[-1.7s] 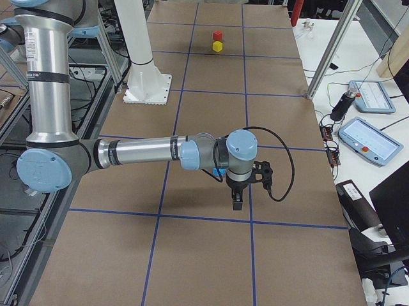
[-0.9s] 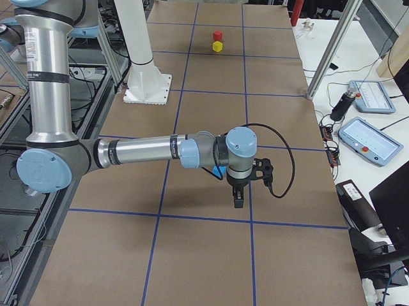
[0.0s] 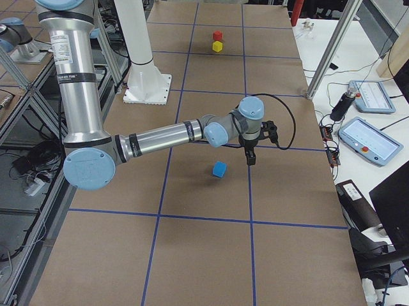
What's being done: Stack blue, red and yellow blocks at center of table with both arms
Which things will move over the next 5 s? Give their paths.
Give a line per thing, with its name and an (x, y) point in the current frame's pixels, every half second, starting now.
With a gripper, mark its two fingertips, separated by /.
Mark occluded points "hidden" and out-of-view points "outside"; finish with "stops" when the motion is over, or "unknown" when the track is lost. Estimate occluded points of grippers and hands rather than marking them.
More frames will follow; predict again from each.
blue block: (219, 170) (219, 170) (219, 170) (219, 170) (219, 170) (219, 170) (230, 149) (242, 126) (242, 109) (239, 93) (235, 88)
robot's right gripper: (245, 146)/(249, 163) (239, 149)/(235, 165) (228, 155)/(223, 171) (220, 157)/(215, 172) (219, 162)/(213, 176) (219, 163)/(215, 177) (221, 159)/(218, 168) (238, 126)/(237, 134) (247, 96)/(247, 102) (237, 85)/(238, 91) (233, 84)/(234, 90)

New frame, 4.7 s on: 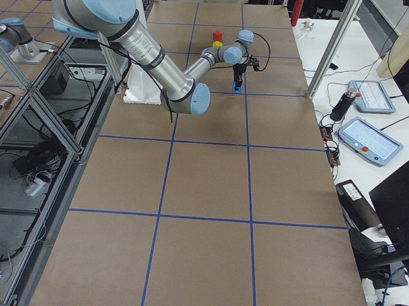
robot's left gripper: outside outside outside outside outside/(241, 1) (235, 7)/(237, 12) (226, 22)/(225, 27) (223, 24)/(216, 29) (223, 25)/(215, 30) (222, 26)/(215, 31) (221, 29)/(214, 33)
robot's right gripper: (235, 85)/(236, 90) (232, 84)/(233, 90) (230, 85)/(230, 91) (230, 83)/(231, 91) (238, 77)/(239, 87) (249, 86)/(250, 97) (253, 99)/(256, 111) (252, 107)/(256, 119) (252, 109)/(255, 121) stops

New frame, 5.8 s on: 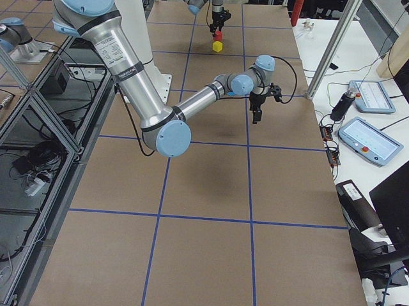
red block: (217, 36) (219, 35) (221, 36) (225, 50) (228, 64) (230, 73) (230, 77) (231, 80) stops
robot's left gripper: (220, 31)/(214, 35) (219, 32)/(215, 35) (225, 32)/(221, 36) (232, 42)/(231, 46) (229, 61)/(230, 65) (231, 72)/(232, 77) (231, 76)/(232, 81) (231, 77)/(232, 82) (231, 78)/(231, 84) (231, 78)/(231, 84) (231, 75)/(232, 84)
robot's right gripper: (251, 111)/(254, 123) (251, 111)/(254, 123) (252, 110)/(255, 122) (252, 112)/(254, 125) (252, 113)/(255, 125) (254, 116)/(258, 129) (257, 129)/(261, 143) (257, 134)/(261, 149) stops

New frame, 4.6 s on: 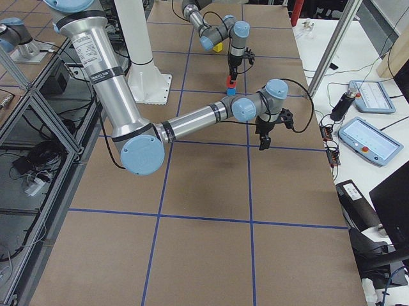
robot's left gripper: (231, 78)/(231, 84) (231, 75)/(232, 84) (237, 61)/(238, 69) (232, 36)/(230, 43) (229, 29)/(224, 36) (229, 34)/(224, 40) (227, 38)/(221, 44) (225, 41)/(219, 47) (222, 41)/(217, 47) (221, 43)/(215, 48) (219, 44)/(216, 48)
robot's right gripper: (257, 134)/(261, 149) (257, 134)/(261, 149) (257, 137)/(261, 153) (251, 150)/(255, 167) (241, 160)/(246, 179) (234, 164)/(238, 182) stops

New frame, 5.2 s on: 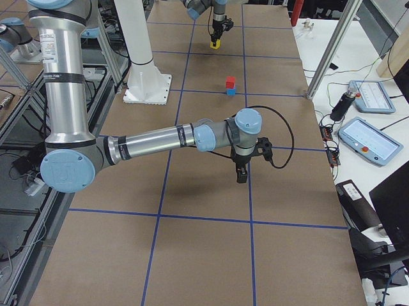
yellow block: (215, 44) (221, 51) (226, 58) (231, 65) (231, 68) (230, 72) (230, 73) stops
robot's left gripper: (218, 42)/(215, 45) (223, 40)/(220, 44) (229, 50)/(228, 55) (234, 64)/(233, 69) (233, 68)/(232, 73) (234, 70)/(232, 75) (232, 72)/(231, 77) (232, 73)/(231, 78) (233, 74)/(232, 79) (233, 73)/(232, 79) (235, 70)/(234, 78)

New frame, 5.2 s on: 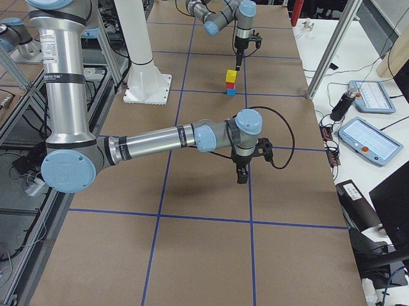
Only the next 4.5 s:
robot's left gripper: (238, 63)/(237, 71) (232, 33)/(231, 39) (232, 7)/(228, 14) outside stops
robot's right gripper: (236, 163)/(240, 181) (237, 165)/(241, 184) (236, 172)/(239, 192) (238, 178)/(239, 199) (232, 185)/(230, 208) (228, 196)/(225, 220) (227, 201)/(223, 225) stops

